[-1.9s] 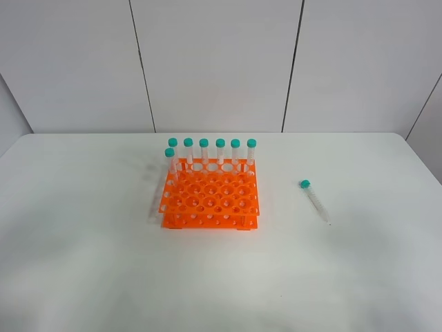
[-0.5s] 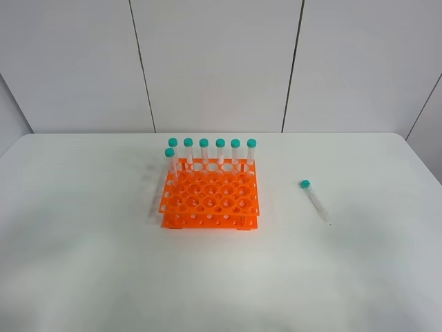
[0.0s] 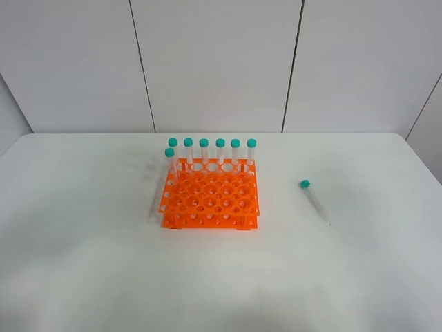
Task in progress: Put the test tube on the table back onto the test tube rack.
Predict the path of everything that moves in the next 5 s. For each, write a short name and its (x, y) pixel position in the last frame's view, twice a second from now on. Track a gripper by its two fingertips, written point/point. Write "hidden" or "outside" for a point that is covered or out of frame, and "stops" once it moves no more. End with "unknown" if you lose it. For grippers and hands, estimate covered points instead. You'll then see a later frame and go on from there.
right gripper: outside outside (335, 122)/(379, 118) (308, 142)/(348, 135) (304, 178)/(343, 169) (312, 197)/(347, 187) (308, 207)/(340, 198) (299, 207)/(330, 200) (301, 207)/(332, 202) (308, 208)/(339, 205) (306, 205)/(336, 202)

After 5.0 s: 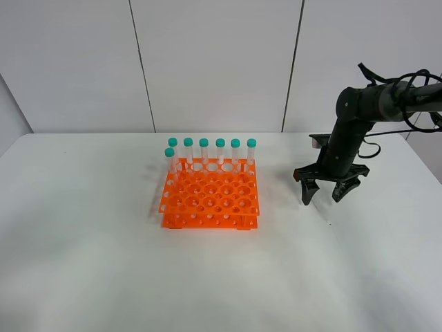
clear test tube with teal cap: (316, 201) (316, 201) (316, 201) (316, 201) (316, 202) (319, 159) (300, 107) (226, 98) (185, 113) (193, 130) (199, 145)
right gripper: (306, 205)/(336, 202) (306, 203)/(337, 200) (302, 207)/(333, 204) (303, 210)/(329, 206) (313, 209)/(326, 206) (318, 166)/(326, 163) (299, 121)/(306, 118) (226, 111)/(232, 103) (184, 124)/(192, 113) (188, 139)/(200, 128) (191, 153)/(204, 142)

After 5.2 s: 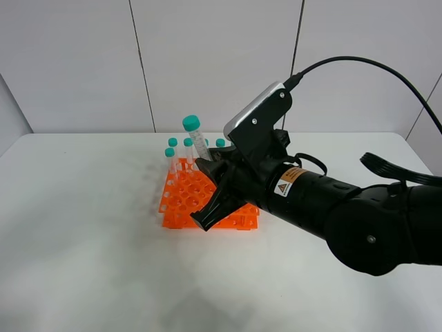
clear test tube with teal cap: (205, 154) (215, 167) (222, 169) (222, 168) (222, 168) (221, 169) (218, 172) (214, 170) (211, 160) stops
left gripper: outside outside outside outside outside (38, 184)/(10, 162) (125, 153)/(90, 129) (168, 136)/(139, 112) (186, 134)/(160, 110) (200, 135)/(179, 115) (215, 136)/(198, 119)
right gripper: (197, 162)/(210, 151) (207, 174)/(220, 164) (213, 175)/(227, 165) (213, 174)/(227, 165) (213, 174)/(227, 165) (213, 175)/(227, 165) (210, 178)/(223, 167) (206, 176)/(219, 165) (203, 167)/(217, 156) stops

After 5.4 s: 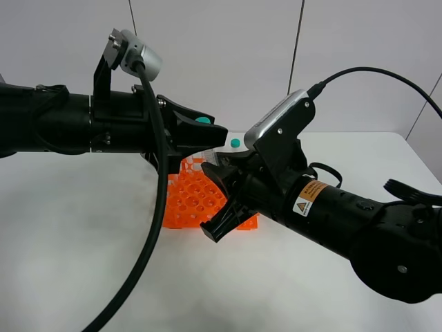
clear test tube with teal cap: (211, 158) (209, 151) (208, 147) (206, 146) (201, 138) stops
left gripper: (226, 136)/(213, 123) (226, 128)/(216, 118) (227, 122)/(218, 113) (227, 122)/(219, 113) (224, 112)/(216, 104) (224, 112)/(215, 104) stops
right gripper: (202, 165)/(217, 156) (201, 161)/(216, 151) (199, 157)/(216, 148) (197, 160)/(215, 149) (176, 189)/(211, 154) (194, 197)/(229, 163) (246, 199)/(268, 182) (286, 200)/(298, 194) (293, 193)/(304, 187) (300, 187)/(310, 181) (320, 185)/(327, 176)

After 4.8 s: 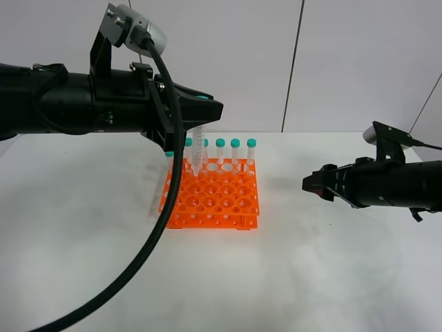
right gripper: (303, 184)/(314, 177) (339, 187)/(343, 175) (375, 190)/(371, 173) (380, 188)/(378, 169) (375, 185)/(377, 165) (394, 180)/(402, 158) (425, 212)/(432, 183) outside outside outside outside

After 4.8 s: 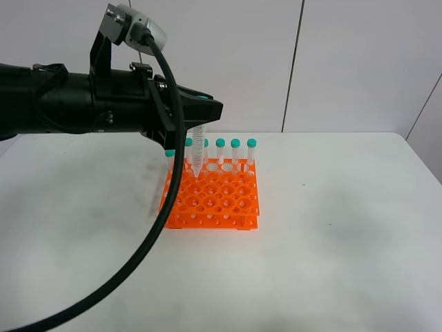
clear test tube with teal cap: (199, 137) (199, 137) (199, 137) (199, 137) (199, 137) (198, 138) (187, 134) (170, 126) (191, 133) (202, 140) (195, 139)
left gripper: (221, 111)/(213, 103) (221, 111)/(213, 103) (221, 111)/(213, 103) (221, 111)/(213, 103) (221, 111)/(213, 103) (220, 112)/(212, 104) (209, 108)/(199, 101) (191, 102)/(179, 97) (206, 106)/(195, 102) (216, 119)/(205, 115) (208, 119)/(198, 115)

